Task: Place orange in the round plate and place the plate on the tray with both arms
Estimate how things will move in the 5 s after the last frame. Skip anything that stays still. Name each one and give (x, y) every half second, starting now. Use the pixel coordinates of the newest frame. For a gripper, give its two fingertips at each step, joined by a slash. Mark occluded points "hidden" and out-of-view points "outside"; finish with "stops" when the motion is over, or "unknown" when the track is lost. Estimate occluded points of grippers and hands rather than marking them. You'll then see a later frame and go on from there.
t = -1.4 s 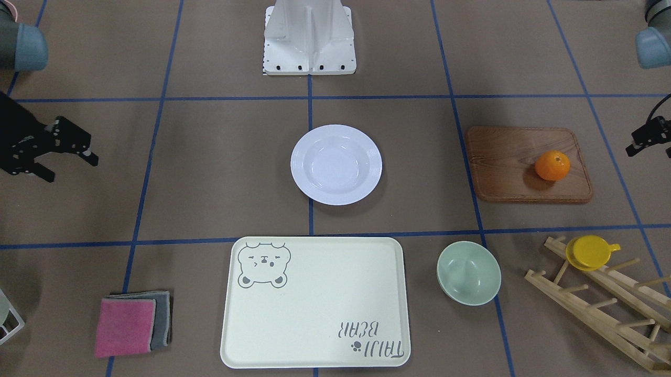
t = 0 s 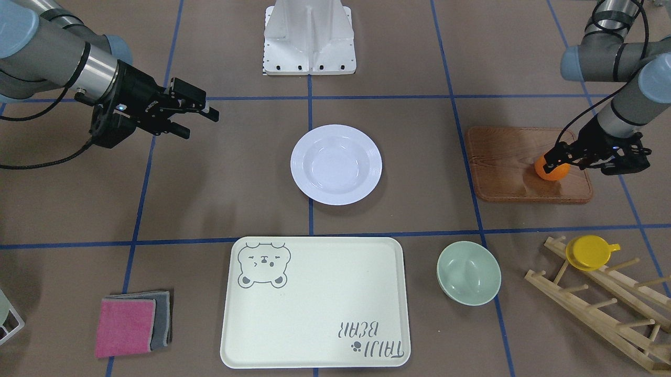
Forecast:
orange: (553, 165) (551, 165) (541, 163) (532, 162) (501, 159) (411, 155) (376, 160) (351, 163) (348, 164) (349, 165) (357, 165)
robot's left gripper: (578, 167)/(546, 170) (574, 168)/(543, 171) (567, 166)/(538, 169) (552, 165)/(527, 167) (504, 159)/(478, 163) (421, 154)/(394, 160) (373, 156)/(346, 161) (370, 157)/(337, 162) (395, 148)/(359, 152) (412, 141)/(375, 144) (417, 141)/(380, 143)
robot's right gripper: (218, 118)/(191, 135) (220, 115)/(193, 132) (221, 115)/(194, 133) (228, 122)/(202, 139) (270, 124)/(247, 143) (281, 139)/(261, 156) (287, 146)/(266, 161) (294, 147)/(272, 160) (303, 148)/(281, 160) (315, 145)/(294, 157) (317, 148)/(311, 152)

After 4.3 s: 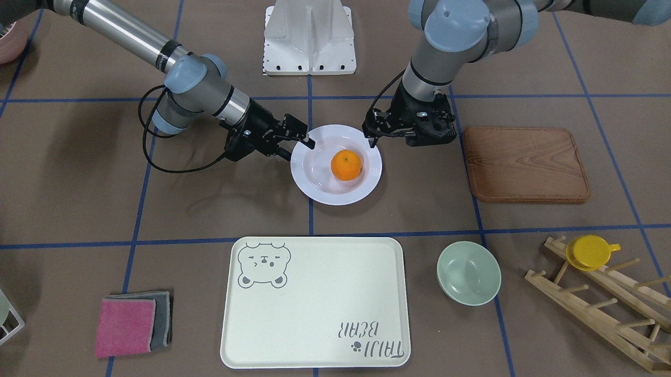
orange: (346, 164) (354, 165) (364, 174) (377, 189) (380, 211) (354, 257) (340, 281) stops
white round plate: (335, 164) (344, 164) (353, 172) (361, 185) (361, 205) (338, 247) (326, 270) stops
robot's left gripper: (410, 141)/(373, 144) (416, 141)/(379, 144) (422, 140)/(384, 142) (458, 135)/(419, 135) (527, 153)/(485, 148) (570, 178)/(526, 171) (589, 188)/(544, 180) (593, 188)/(548, 181) (596, 186)/(551, 179) (611, 183)/(565, 174) outside/(637, 155)
robot's right gripper: (312, 146)/(290, 158) (317, 147)/(305, 154) (319, 149)/(318, 150) (330, 152)/(329, 152) (328, 178)/(327, 179) (311, 222)/(311, 221) (305, 235)/(304, 235) (307, 237)/(301, 236) (301, 210)/(271, 210) (254, 196)/(217, 199) (155, 193)/(113, 199)

